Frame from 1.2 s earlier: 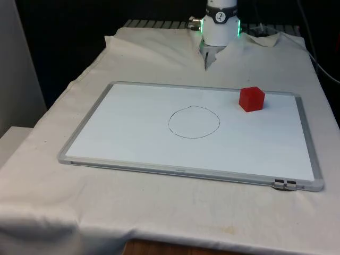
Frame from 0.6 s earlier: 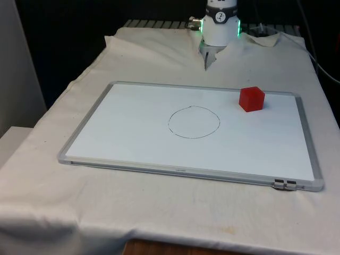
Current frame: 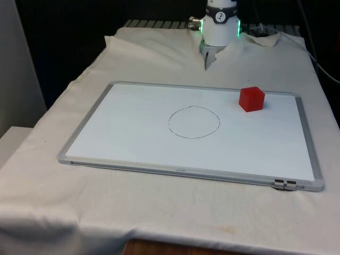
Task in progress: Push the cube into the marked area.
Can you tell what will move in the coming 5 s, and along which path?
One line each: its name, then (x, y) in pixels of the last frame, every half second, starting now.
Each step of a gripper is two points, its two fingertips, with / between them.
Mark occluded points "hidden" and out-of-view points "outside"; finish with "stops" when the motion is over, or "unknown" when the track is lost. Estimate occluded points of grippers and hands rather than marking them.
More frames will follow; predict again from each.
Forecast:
red cube: (252, 99) (252, 99) (252, 99) (252, 99) (252, 99) (252, 99) (252, 99) (252, 99) (251, 99) (248, 100) (245, 101)
black robot gripper: outside (246, 9)/(249, 9) (263, 23)/(266, 23) (277, 40)/(280, 40) (290, 56)/(293, 56) (291, 74)/(294, 74) (283, 90)/(286, 90) (270, 96)/(273, 96) (263, 96)/(266, 96) (257, 97)/(260, 97) (255, 98)/(258, 98)

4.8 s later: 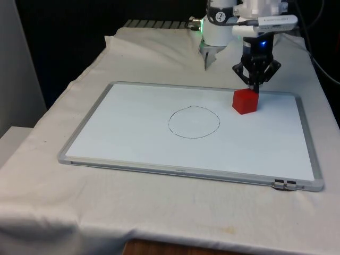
red cube: (245, 101) (244, 102) (236, 102) (229, 102) (226, 101) (222, 101) (214, 101) (206, 104) (197, 108) (192, 110) (192, 110)
black robot gripper: (254, 97)/(257, 97) (256, 100)/(259, 100) (247, 101)/(250, 101) (240, 100)/(243, 100) (238, 100)/(241, 100) (234, 101)/(238, 101) (225, 101)/(228, 101) (216, 103)/(219, 103) (209, 111)/(212, 112) (207, 109)/(210, 109) (209, 102)/(212, 103)

